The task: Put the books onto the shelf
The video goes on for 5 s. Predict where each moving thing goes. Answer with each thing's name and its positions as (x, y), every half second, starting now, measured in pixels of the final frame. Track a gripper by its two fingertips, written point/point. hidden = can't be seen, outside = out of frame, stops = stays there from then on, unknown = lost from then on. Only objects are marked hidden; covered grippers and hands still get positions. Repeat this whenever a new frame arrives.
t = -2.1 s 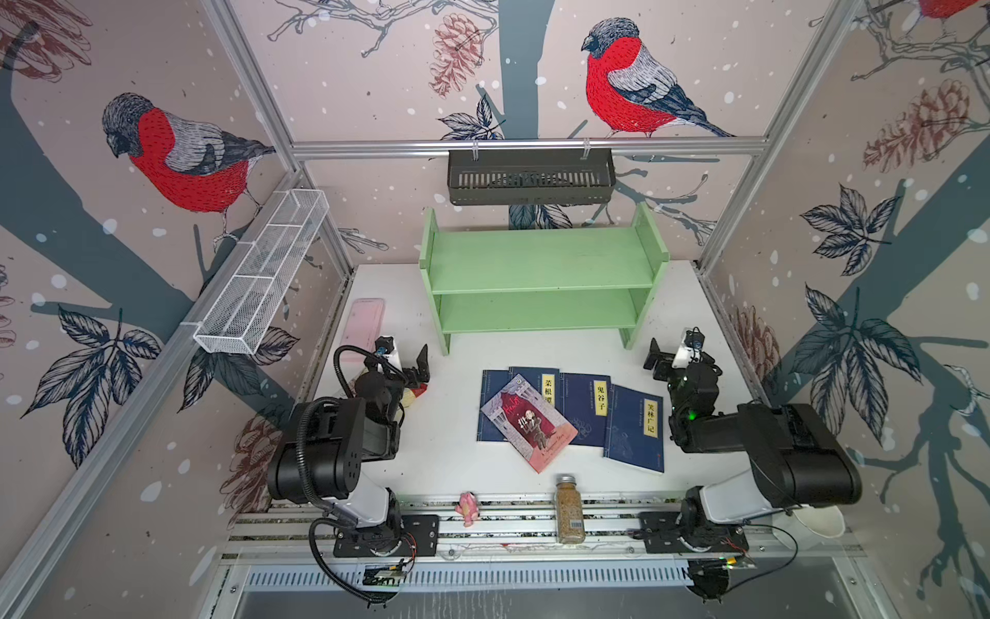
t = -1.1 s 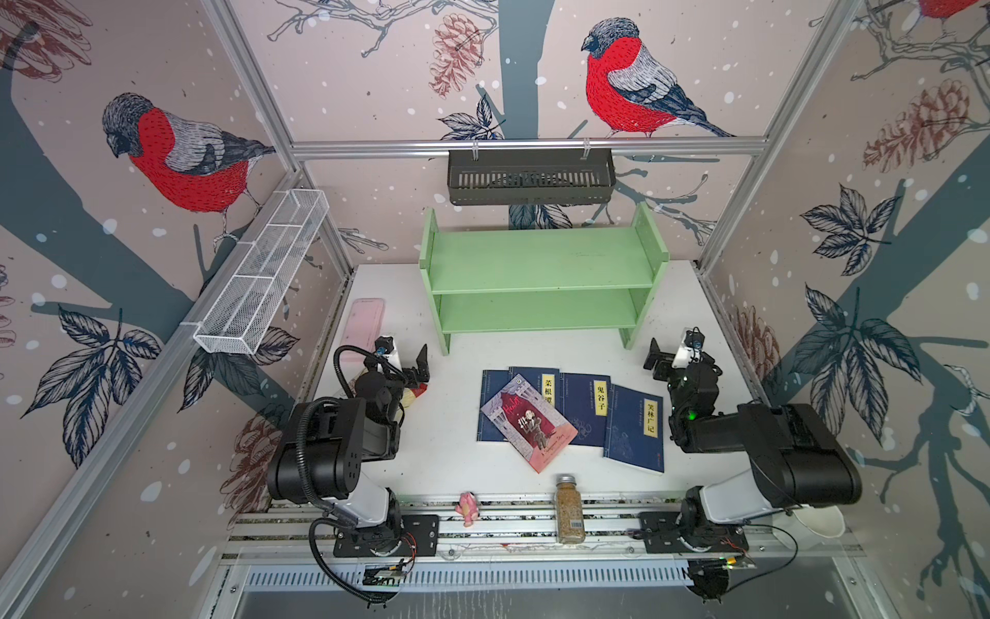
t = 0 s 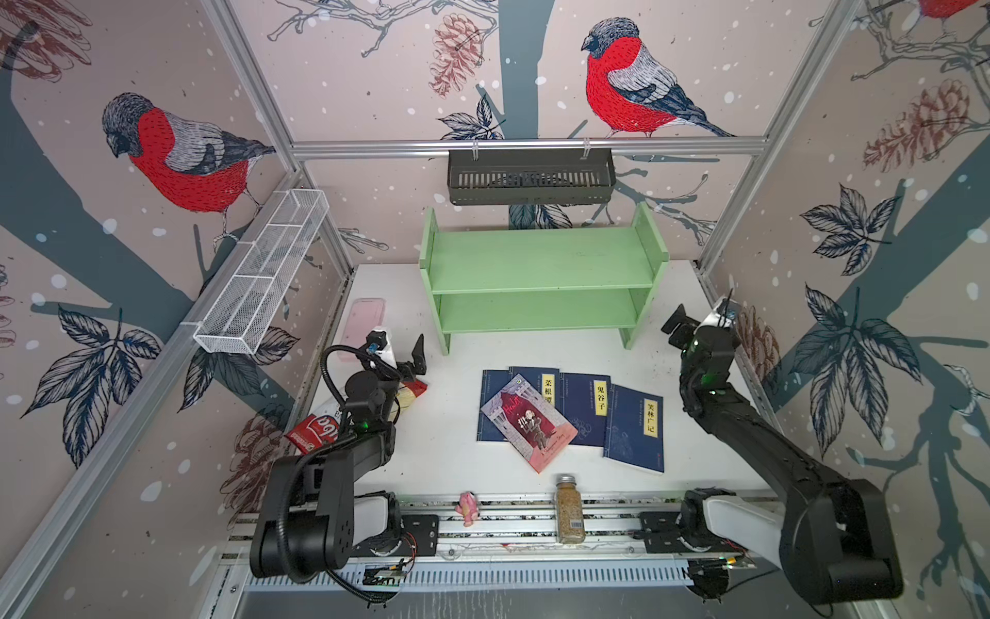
robot's left gripper: (384, 333)/(422, 336) (398, 318)/(433, 325) (418, 337)/(445, 332) (437, 374)/(459, 365) (461, 388)/(482, 384) (471, 405)/(491, 401) (478, 414)/(494, 410) (484, 412)/(499, 408) stops
robot's right gripper: (681, 307)/(721, 326) (637, 328)/(674, 343) (572, 393)/(607, 399) (561, 431)/(590, 439) (556, 436)/(584, 446) (550, 434)/(576, 444) (549, 434)/(575, 444) (547, 434)/(574, 445) (545, 429)/(571, 440) (548, 427)/(574, 438) (553, 430)/(580, 442)

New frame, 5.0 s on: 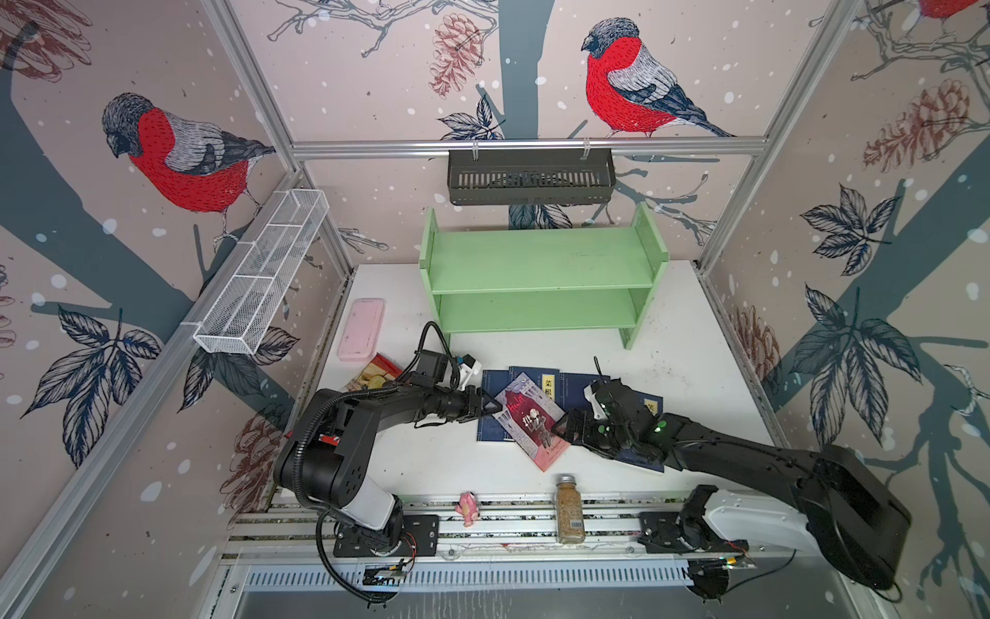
pink illustrated book: (532, 421) (532, 421) (534, 418) (534, 384) (531, 336) (514, 286) (507, 282) (502, 285) (496, 288) (499, 277) (498, 267)
robot's left gripper: (492, 412)/(502, 408) (497, 410)/(504, 409) (503, 405)/(504, 405) (502, 385)/(503, 385) (489, 329)/(490, 329) (471, 294)/(471, 294) (464, 294)/(464, 294) (461, 300)/(461, 299) (458, 304)/(458, 303) (449, 309)/(451, 303) (441, 295)/(445, 290)
robot's right gripper: (553, 430)/(580, 442) (549, 426)/(576, 438) (551, 425)/(578, 438) (573, 387)/(595, 398) (579, 367)/(597, 373) (554, 350)/(565, 352) (539, 330)/(548, 330) (534, 316)/(540, 317) (526, 309)/(526, 309) (532, 289)/(532, 289) (525, 278)/(526, 279)

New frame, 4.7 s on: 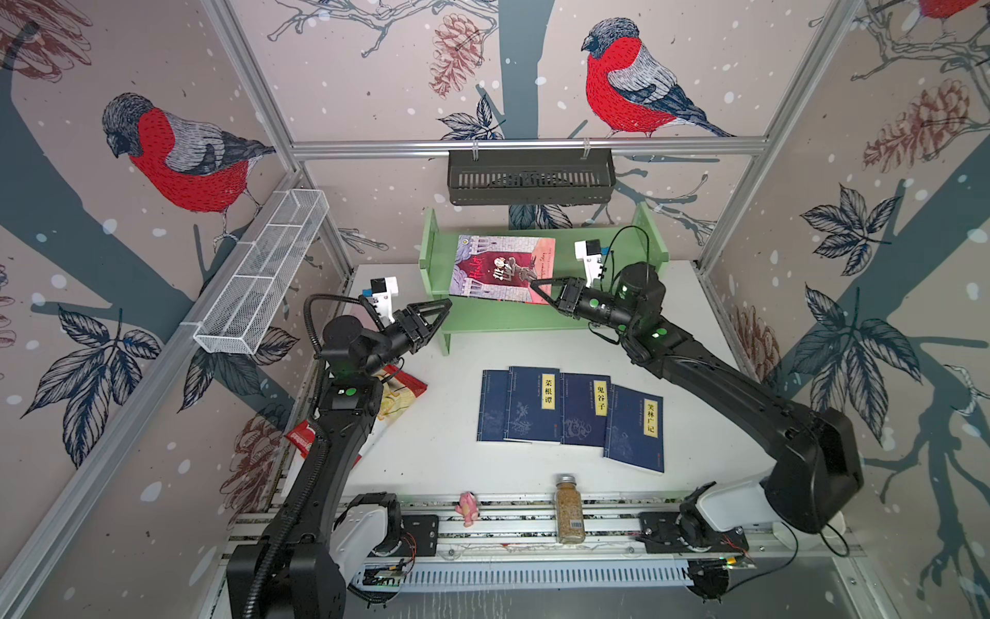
pink illustrated book: (503, 269) (496, 266) (489, 263) (484, 263) (487, 263) (489, 263) (489, 264) (487, 265) stops
robot's left gripper: (447, 308)/(449, 301) (436, 294)/(440, 288) (429, 286)/(433, 278) stops
robot's right gripper: (532, 283)/(532, 284) (524, 275)/(524, 276) (515, 272)/(516, 273) (509, 268)/(514, 273) (509, 261)/(522, 271) (508, 263)/(531, 269) (521, 261)/(546, 266) (509, 260)/(531, 264) (503, 263)/(526, 266) (508, 252)/(530, 256) (501, 255)/(523, 259)

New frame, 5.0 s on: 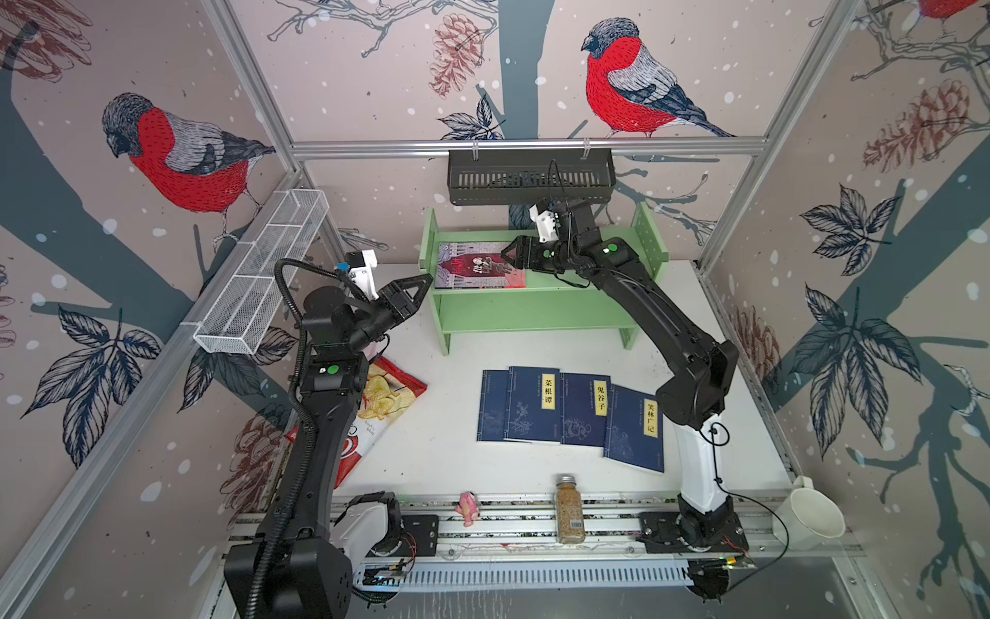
robot's left gripper: (424, 282)/(430, 277) (423, 282)/(430, 277) (424, 283)/(430, 277) (421, 285)/(428, 280) (443, 341)/(451, 337) (477, 380)/(490, 379) (493, 404)/(506, 403) (497, 420)/(512, 419) (500, 420)/(515, 419) (498, 418)/(514, 417) (492, 415)/(509, 413)
robot's right gripper: (501, 255)/(523, 259) (499, 254)/(521, 258) (500, 256)/(522, 261) (517, 254)/(541, 259) (549, 361)/(574, 359) (562, 399)/(585, 405) (554, 405)/(575, 412) (547, 406)/(565, 411) (535, 406)/(552, 408) stops

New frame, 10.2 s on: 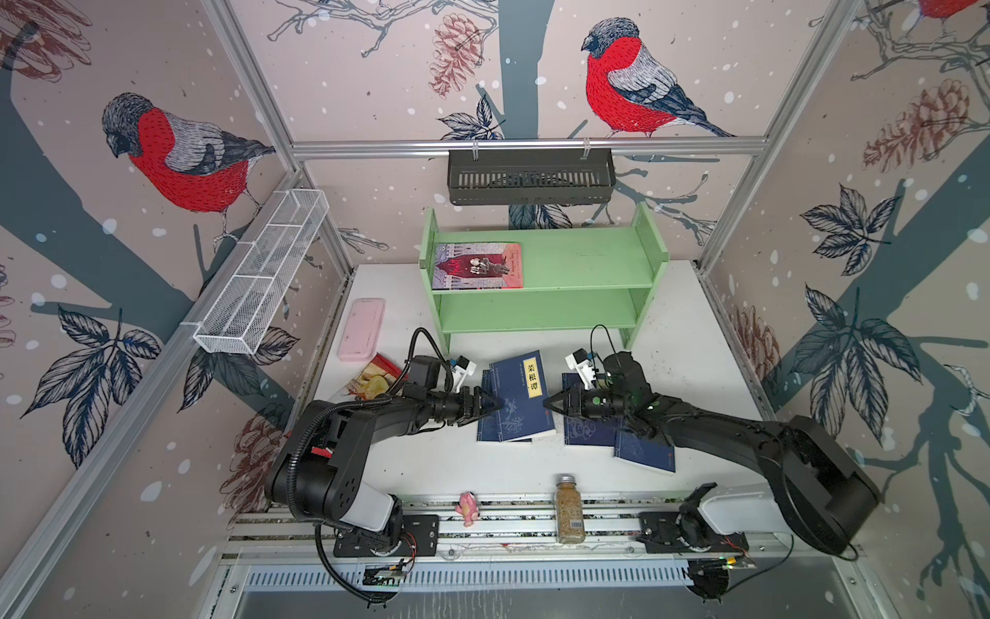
blue book with yellow label: (521, 396) (517, 395) (513, 391) (504, 372) (497, 365) (492, 362) (489, 362) (499, 361) (509, 370) (507, 379) (501, 370)
robot's left gripper: (490, 412)/(502, 405) (498, 404)/(506, 397) (501, 393)/(501, 393) (494, 374)/(495, 374) (488, 369)/(489, 367) (484, 365)/(485, 363) (480, 371)/(481, 369) (473, 372)/(477, 363) (469, 370)/(473, 362) (473, 369)/(473, 366) (470, 361)/(471, 361)
robot's right gripper: (545, 403)/(546, 404) (541, 403)/(542, 403) (535, 400)/(538, 401) (540, 384)/(551, 390) (520, 408)/(532, 413) (497, 393)/(509, 400) (501, 390)/(502, 391) (515, 386)/(516, 387) (533, 398)/(534, 398) (527, 403)/(528, 403) (527, 393)/(533, 395)

